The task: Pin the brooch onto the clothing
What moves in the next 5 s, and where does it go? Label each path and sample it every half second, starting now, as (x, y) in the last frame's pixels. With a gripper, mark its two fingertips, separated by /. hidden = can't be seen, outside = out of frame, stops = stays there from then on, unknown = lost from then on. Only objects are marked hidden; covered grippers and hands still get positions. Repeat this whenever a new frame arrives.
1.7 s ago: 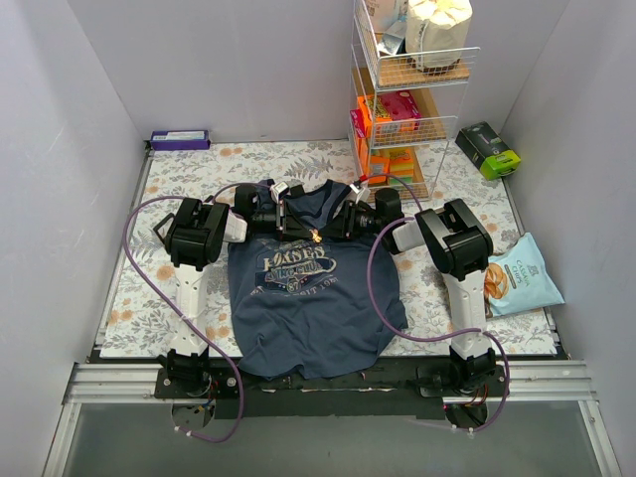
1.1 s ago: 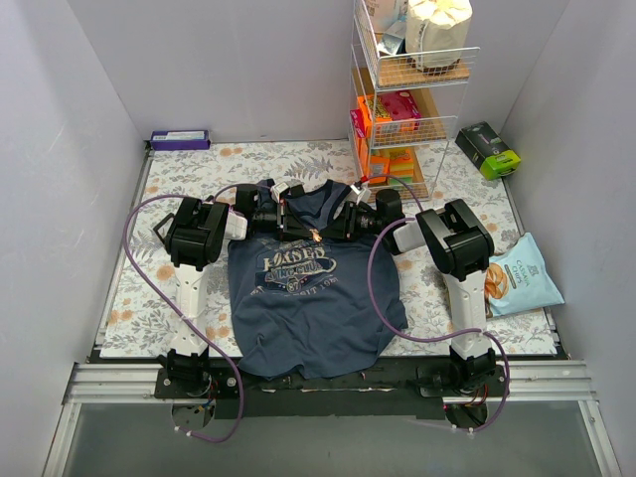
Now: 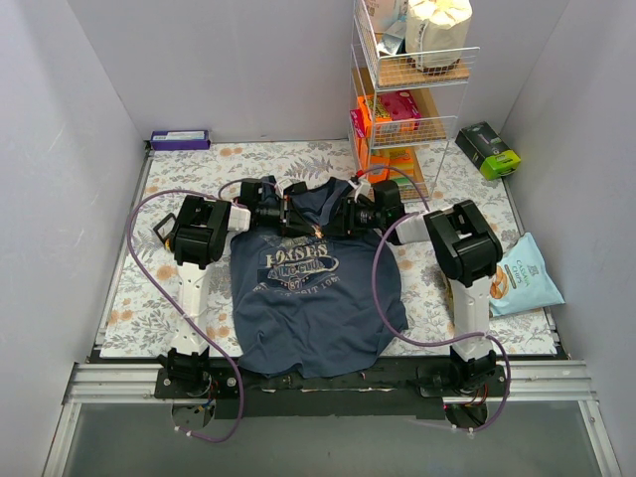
robot's right gripper: (322, 229)/(330, 228) (327, 226)/(336, 219) (319, 227)/(326, 220) (316, 231)/(323, 224) (318, 228)/(319, 227) (318, 228)/(318, 227) stops

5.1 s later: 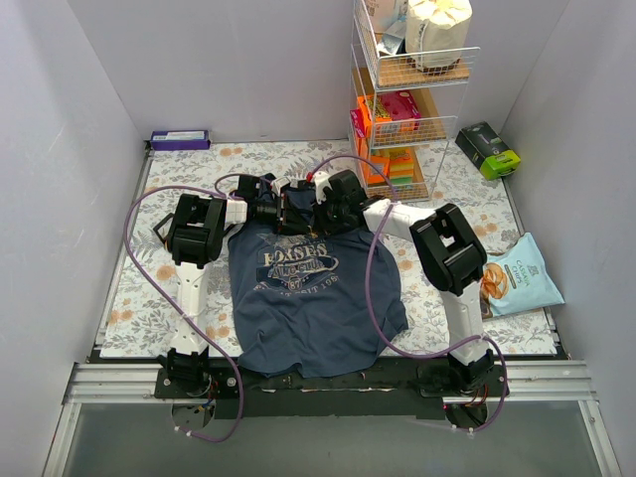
robot's left gripper: (312, 232)/(312, 232) (312, 232)/(312, 232) (312, 232)/(312, 232) (312, 232)/(312, 232) (313, 231)/(313, 231) (313, 232)/(313, 232) (318, 233)/(318, 233) (318, 232)/(318, 232) (318, 232)/(318, 232) (318, 232)/(319, 231) (313, 229)/(324, 222)
robot's right gripper: (313, 228)/(314, 228) (313, 228)/(314, 228) (314, 228)/(314, 228) (314, 228)/(314, 228) (313, 228)/(314, 228) (315, 228)/(315, 228) (322, 226)/(322, 226) (323, 224)/(324, 224) (325, 221)/(325, 221) (324, 215)/(328, 215) (324, 187)/(345, 184)

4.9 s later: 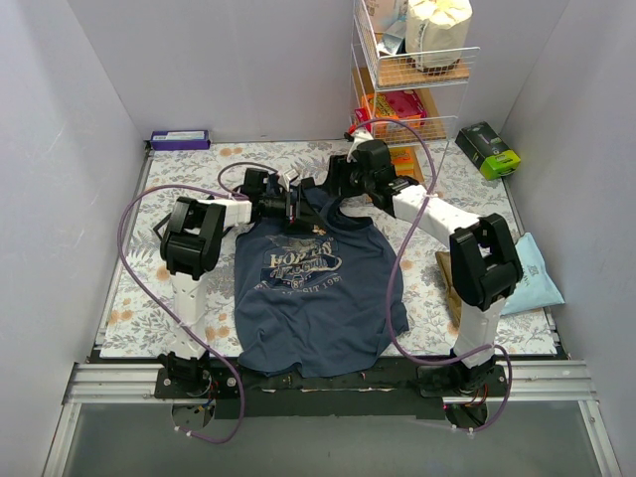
robot's left gripper: (314, 232)/(324, 223) (299, 204)/(316, 204) (210, 219)/(240, 215) (159, 246)/(188, 234) (164, 247)/(185, 240) (169, 241)/(181, 237) (183, 236)/(195, 231) (243, 234)/(254, 233) (314, 259)/(321, 266) (323, 265)/(330, 273) (324, 264)/(331, 273)
robot's right gripper: (324, 185)/(344, 183) (335, 206)/(356, 201) (341, 238)/(362, 230) (360, 249)/(381, 240) (361, 257)/(381, 249) (359, 258)/(379, 251) (358, 260)/(378, 253) (352, 265)/(371, 258) (336, 252)/(354, 250) (327, 251)/(341, 252) (322, 257)/(332, 259)

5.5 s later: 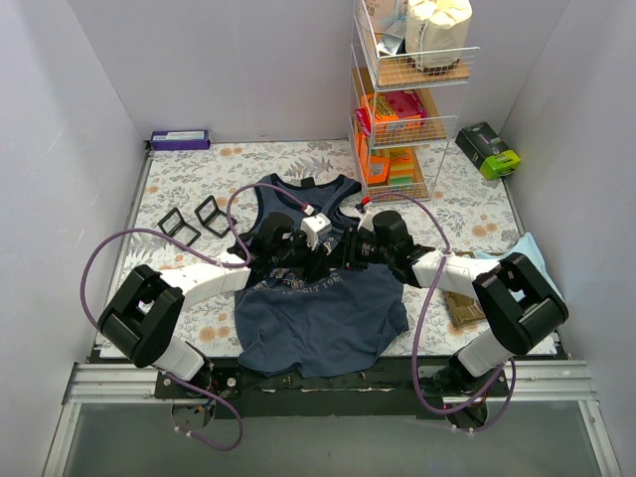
round white-backed brooch: hidden hidden (327, 275) hidden hidden hidden hidden (321, 249) (324, 254) (330, 261) (329, 261)
robot's left gripper: (323, 264)/(330, 273) (319, 258)/(331, 272) (317, 258)/(334, 279) (318, 264)/(328, 276) (321, 261)/(327, 267) (323, 263)/(328, 269) (329, 277)/(329, 277) (316, 261)/(316, 261) (326, 255)/(326, 255) (326, 262)/(326, 262) (326, 262)/(326, 262)
robot's right gripper: (321, 262)/(326, 263) (325, 265)/(325, 265) (328, 262)/(328, 262) (328, 259)/(328, 259) (328, 258)/(328, 258) (327, 258)/(328, 259) (331, 251)/(342, 257) (354, 253)/(365, 257) (345, 262)/(350, 257) (329, 265)/(333, 257) (327, 264)/(329, 260)

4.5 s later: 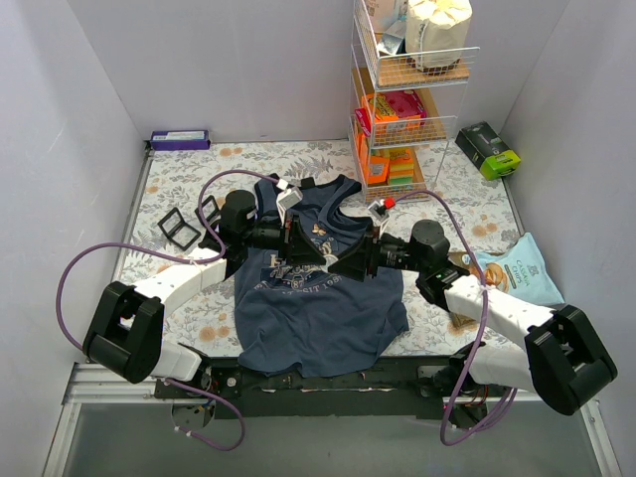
round white-backed brooch: (330, 261) (329, 261) (327, 262) (326, 270) (328, 259) (311, 239) (304, 230) (299, 235) (290, 239) (280, 241) (276, 226)
robot's left gripper: (326, 262)/(326, 262) (326, 262)/(326, 262) (325, 262)/(325, 262) (327, 271)/(327, 271) (329, 260)/(329, 260) (314, 242)/(314, 242) (299, 229)/(299, 229) (299, 232)/(299, 232) (286, 241)/(286, 241) (275, 244)/(275, 244) (268, 234)/(268, 234)
robot's right gripper: (328, 266)/(332, 258) (327, 263)/(329, 260) (325, 263)/(326, 262) (324, 274)/(324, 273) (328, 268)/(334, 261) (344, 236)/(356, 228) (356, 228)/(371, 223) (359, 227)/(373, 223) (367, 225)/(372, 224) (396, 216)/(396, 216) (396, 210)/(405, 209)

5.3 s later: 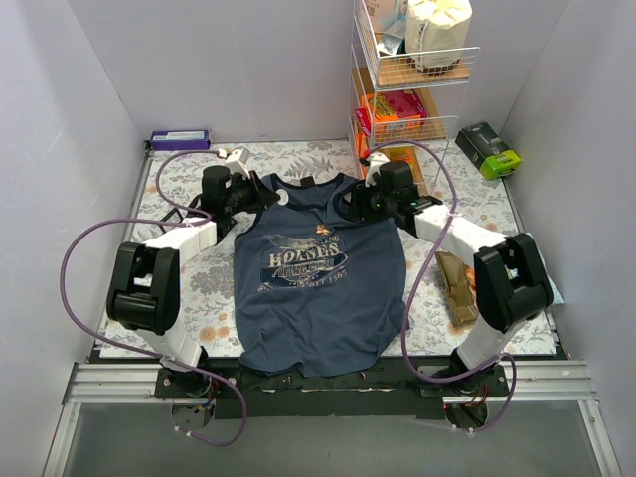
gold leaf brooch: (323, 230) (323, 230) (325, 221) (329, 217) (333, 215) (333, 215) hidden hidden hidden hidden hidden
round white-backed brooch: (282, 197) (288, 217) (278, 222) (270, 220) (273, 213) (308, 198) hidden hidden hidden hidden hidden
robot's left gripper: (280, 196)/(280, 196) (287, 216)/(287, 216) (273, 223)/(273, 223) (264, 223)/(264, 223) (270, 208)/(270, 208) (314, 204)/(314, 204) (317, 220)/(317, 220) stops
robot's right gripper: (347, 211)/(361, 207) (331, 205)/(346, 199) (341, 205)/(341, 204) (350, 192)/(350, 192) (336, 198)/(351, 191) (346, 217)/(363, 213) (364, 226)/(382, 223) (368, 233)/(386, 230) stops

